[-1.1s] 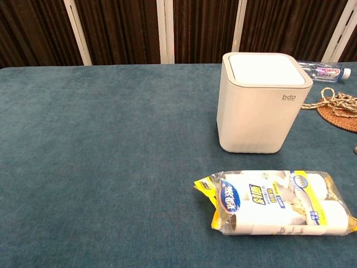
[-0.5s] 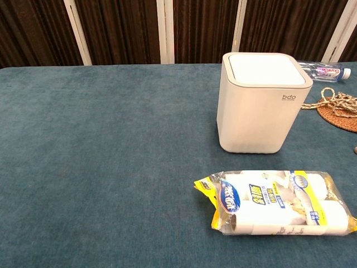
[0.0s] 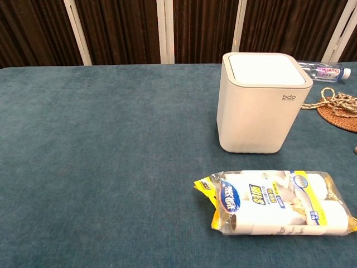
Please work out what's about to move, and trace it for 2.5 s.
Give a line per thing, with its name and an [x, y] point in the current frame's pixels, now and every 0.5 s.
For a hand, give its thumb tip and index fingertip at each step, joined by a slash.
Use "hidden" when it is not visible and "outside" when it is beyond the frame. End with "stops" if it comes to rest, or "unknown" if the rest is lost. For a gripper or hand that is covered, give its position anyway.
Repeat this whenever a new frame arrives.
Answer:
black robot hand: outside outside [356, 96]/[311, 62] [352, 111]/[291, 75] [346, 116]/[282, 79] [346, 101]/[288, 63]

